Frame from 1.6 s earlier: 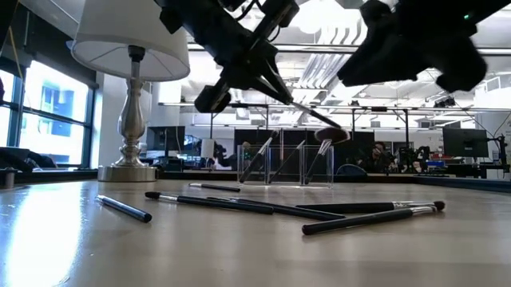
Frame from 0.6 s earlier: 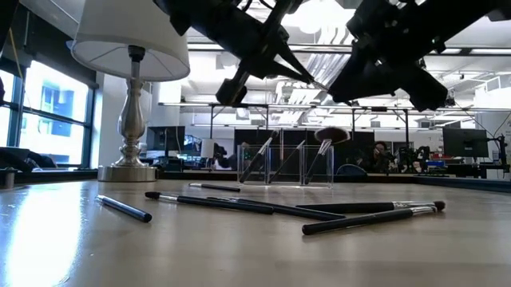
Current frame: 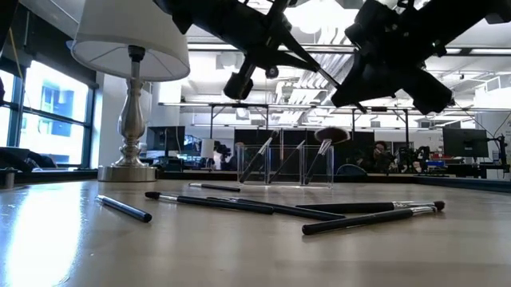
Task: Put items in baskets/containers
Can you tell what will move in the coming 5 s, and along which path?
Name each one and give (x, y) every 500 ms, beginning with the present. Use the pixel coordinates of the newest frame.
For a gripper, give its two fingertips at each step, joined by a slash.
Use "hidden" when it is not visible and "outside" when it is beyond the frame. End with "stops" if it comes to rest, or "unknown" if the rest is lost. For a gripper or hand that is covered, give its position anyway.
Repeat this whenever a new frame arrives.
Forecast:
small black makeup brush: (339, 88) (329, 87) (319, 86) (309, 85) (280, 96) (279, 103) (283, 103) (283, 141) (282, 159) stops
robot's left gripper: (317, 70)/(317, 70) (313, 80)/(322, 64) (244, 78)/(255, 67) (142, 151)/(142, 151) (111, 152)/(111, 152) (108, 126)/(108, 126) (108, 125)/(108, 125) (115, 121)/(115, 121) (136, 105)/(136, 105) (177, 103)/(177, 103) (219, 118)/(219, 118)
robot's right gripper: (333, 103)/(332, 101) (340, 112)/(339, 111) (350, 123)/(351, 123) (298, 96)/(299, 96) (268, 111)/(269, 112) (269, 113)/(270, 114) (275, 112)/(276, 113) (275, 114)/(280, 117) (292, 76)/(294, 78) (335, 87)/(335, 87) (380, 111)/(380, 111)

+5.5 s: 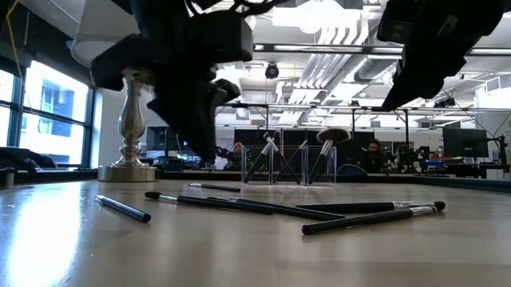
fine-tipped eyeliner brush: (276, 208) (276, 208) (276, 208) (276, 208) (276, 208) (281, 205) (286, 200) (287, 195) (293, 194) (305, 195) (314, 196)
round-tipped blending brush: (370, 207) (370, 207) (370, 207) (370, 207) (370, 207) (372, 207) (372, 205) (369, 200) (366, 199) (365, 198) (358, 196)
robot's left gripper: (213, 161)/(213, 161) (225, 177)/(224, 177) (223, 177)/(211, 182) (218, 190)/(201, 196) (218, 209)/(202, 215) (204, 215)/(204, 216) (210, 213)/(210, 213) (226, 207)/(226, 207) (229, 206)/(229, 206) (248, 202)/(248, 202) (267, 192)/(267, 192)
robot's right gripper: (384, 109)/(384, 109) (386, 111)/(386, 112) (386, 112)/(386, 112) (385, 112)/(385, 112) (383, 112)/(383, 112) (382, 111)/(382, 111) (375, 98)/(374, 101) (375, 156)/(369, 158) (316, 184)/(310, 177) (311, 206)/(305, 197) (327, 214)/(326, 212)

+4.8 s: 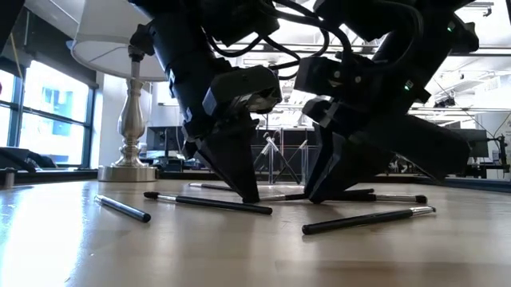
fine-tipped eyeliner brush: (311, 195) (319, 197) (325, 197) (339, 191) (338, 190) (338, 188) (342, 190) (347, 191) (353, 193) (352, 171) (352, 150)
round-tipped blending brush: (363, 198) (351, 194) (339, 191) (328, 189) (323, 188) stops
robot's left gripper: (250, 202)/(250, 202) (274, 187)/(274, 187) (268, 189)/(268, 189) (264, 190)/(264, 190) (263, 191)/(263, 191) (254, 192)/(254, 192) (132, 140)/(132, 140) (26, 136)/(26, 136) outside outside (209, 180)/(221, 160)
robot's right gripper: (324, 213)/(319, 206) (328, 214)/(327, 212) (330, 207)/(330, 207) (335, 192)/(335, 192) (333, 191)/(333, 191) (332, 189)/(332, 189) (330, 188)/(330, 188) (332, 189)/(331, 189) (343, 195)/(342, 195) (351, 199)/(351, 199) (339, 117)/(339, 118)

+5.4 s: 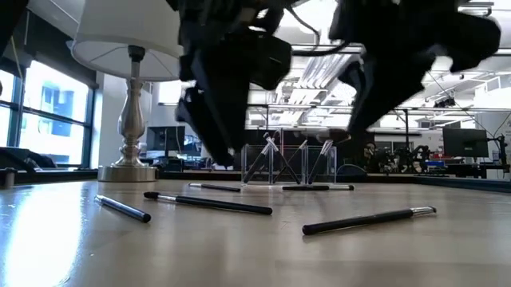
fine-tipped eyeliner brush: (351, 132) (333, 114) (315, 96) (292, 105) (280, 133) (281, 156) stops
robot's left gripper: (222, 161)/(235, 146) (155, 146)/(160, 135) (99, 160)/(107, 145) (79, 156)/(85, 146) (73, 155)/(77, 145) (76, 154)/(81, 144) (117, 138)/(105, 124) (106, 180)/(66, 185) (95, 205)/(55, 213) (84, 208)/(68, 211) (90, 207)/(75, 210)
robot's right gripper: (353, 136)/(352, 136) (351, 95)/(351, 95) (326, 91)/(326, 91) (276, 100)/(276, 100) (273, 116)/(274, 117) (273, 106)/(276, 110) (291, 92)/(293, 96) (320, 73)/(320, 81) (326, 51)/(329, 62) (327, 60)/(330, 74) (327, 62)/(330, 77)

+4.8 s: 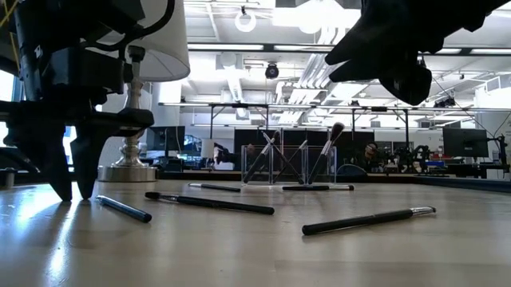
slim black makeup brush: (124, 209) (125, 209) (124, 209) (123, 209) (149, 205) (215, 202) (269, 198) (286, 187) (303, 175) (321, 161) (337, 158)
black spoolie brush: (209, 203) (209, 203) (209, 203) (209, 203) (209, 203) (217, 199) (225, 195) stops
robot's left gripper: (88, 208)/(72, 211) (93, 207)/(79, 210) (113, 201)/(82, 210) (106, 203)/(81, 208) (89, 218)/(87, 218) (161, 197)/(161, 197) (222, 191)/(222, 191) (242, 178)/(242, 178) (252, 170)/(252, 170) (269, 153)/(269, 153) (274, 145)/(274, 145)
robot's right gripper: (327, 62)/(330, 77) (327, 63)/(330, 77) (328, 62)/(331, 77) (328, 62)/(331, 77) (330, 65)/(332, 78) (342, 84)/(339, 93) (347, 146)/(338, 144) (332, 149)/(322, 144) (326, 179)/(317, 171) (314, 176)/(305, 168) (310, 171)/(309, 170)

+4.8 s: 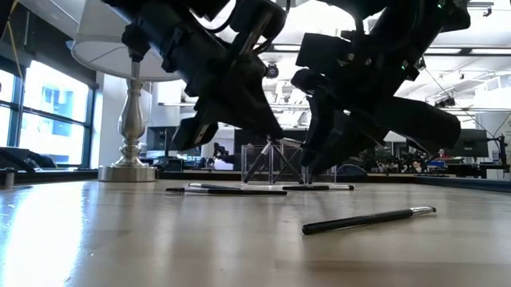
slim black makeup brush: (331, 153) (345, 164) (358, 176) (328, 152) (265, 106) (253, 124) (253, 157) stops
robot's left gripper: (278, 140)/(278, 140) (275, 145)/(277, 143) (244, 132)/(252, 124) (153, 107)/(153, 107) (125, 123)/(125, 123) (124, 120)/(124, 120) (125, 123)/(125, 123) (135, 119)/(135, 119) (159, 121)/(159, 121) (164, 116)/(164, 116) (158, 122)/(158, 122)
robot's right gripper: (311, 173)/(304, 165) (315, 174)/(314, 173) (345, 189)/(344, 188) (328, 149)/(329, 149) (254, 103)/(255, 104) (240, 123)/(241, 123) (241, 106)/(247, 108) (280, 85)/(283, 88) (338, 109)/(338, 109) (308, 118)/(308, 120) (267, 186)/(265, 183)

